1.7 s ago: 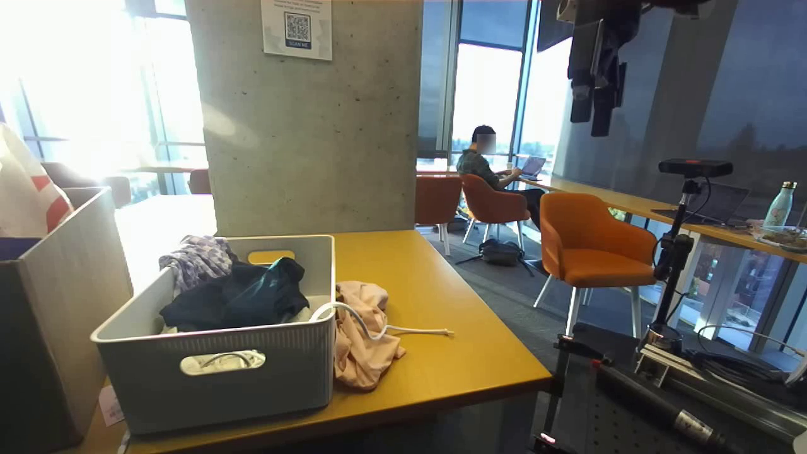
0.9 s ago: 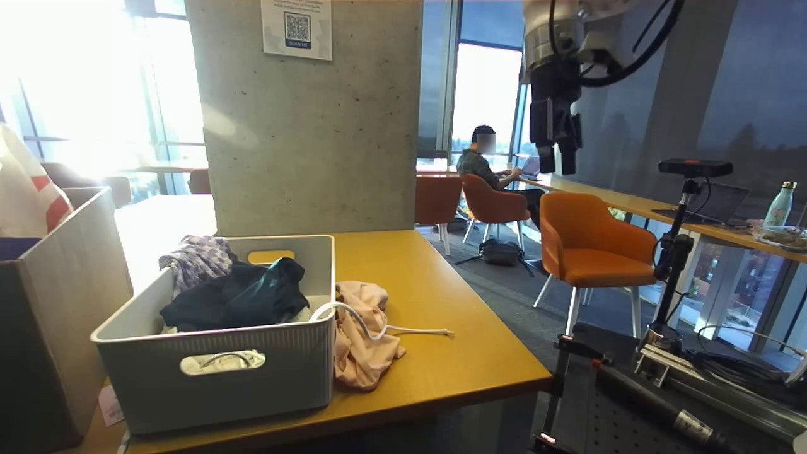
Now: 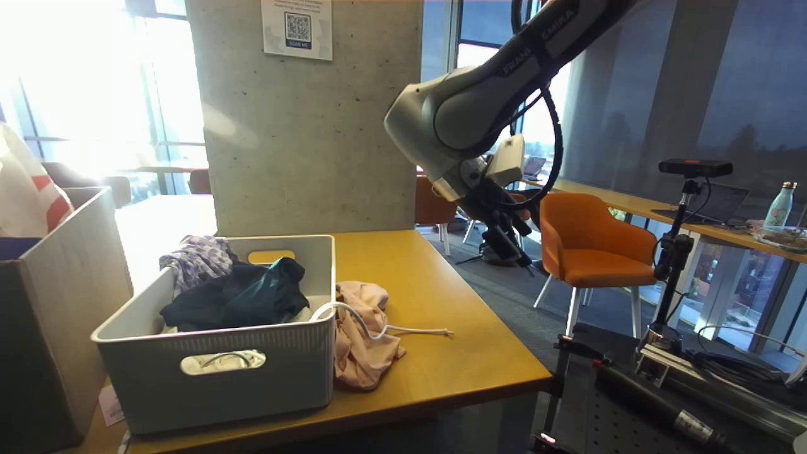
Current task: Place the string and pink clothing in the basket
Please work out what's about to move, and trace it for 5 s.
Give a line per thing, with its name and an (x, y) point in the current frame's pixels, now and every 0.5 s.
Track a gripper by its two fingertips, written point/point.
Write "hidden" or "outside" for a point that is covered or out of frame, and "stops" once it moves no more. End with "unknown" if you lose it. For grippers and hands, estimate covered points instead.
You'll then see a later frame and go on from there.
gripper: (527, 234)/(527, 263) (521, 227)/(526, 257) (503, 223)/(508, 254) (486, 238)/(496, 277) (458, 226)/(474, 266) (423, 208)/(439, 249) (412, 222)/(431, 261) (403, 261)/(425, 298) (372, 289)/(398, 323) (361, 317)/(389, 351) (363, 334)/(374, 348)

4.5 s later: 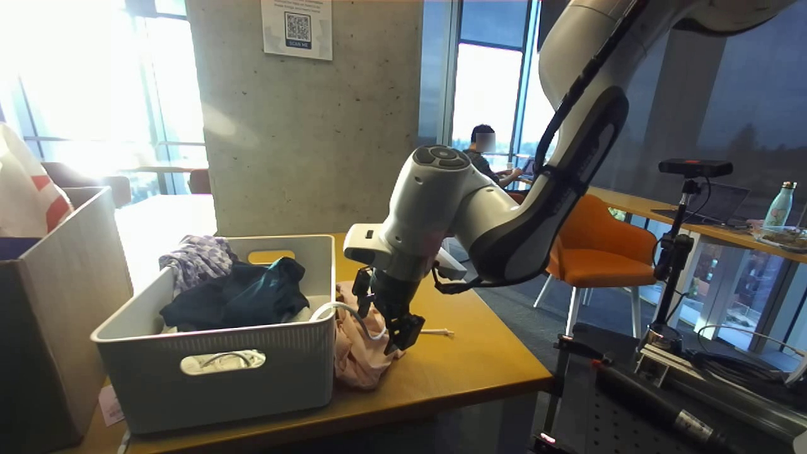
white string: (375, 328) (375, 328) (362, 321) (347, 300) (330, 255) (298, 242) (265, 245) (265, 277) (265, 299) stops
gripper: (361, 318)/(388, 351) (363, 335)/(374, 347) (361, 343)/(362, 344) (344, 260)/(345, 262) (346, 178)/(346, 179) (305, 134)/(306, 136) (272, 162)/(273, 164) (260, 179)/(268, 198) (301, 173)/(314, 209) (367, 209)/(377, 241) (371, 258)/(381, 289)

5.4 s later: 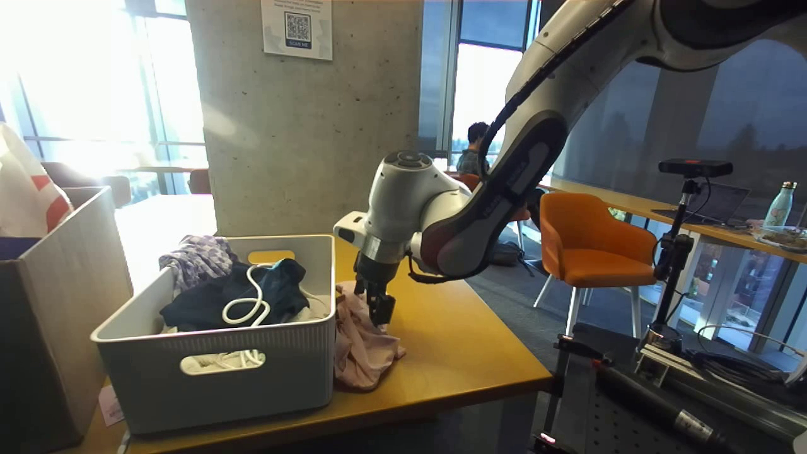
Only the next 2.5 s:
pink clothing: (364, 335) (363, 335) (368, 330) (376, 292) (339, 252) (266, 229)
gripper: (359, 294)/(371, 326) (355, 315)/(364, 337) (360, 321)/(363, 329) (384, 272)/(385, 279) (356, 174)/(356, 183) (279, 180)/(279, 190)

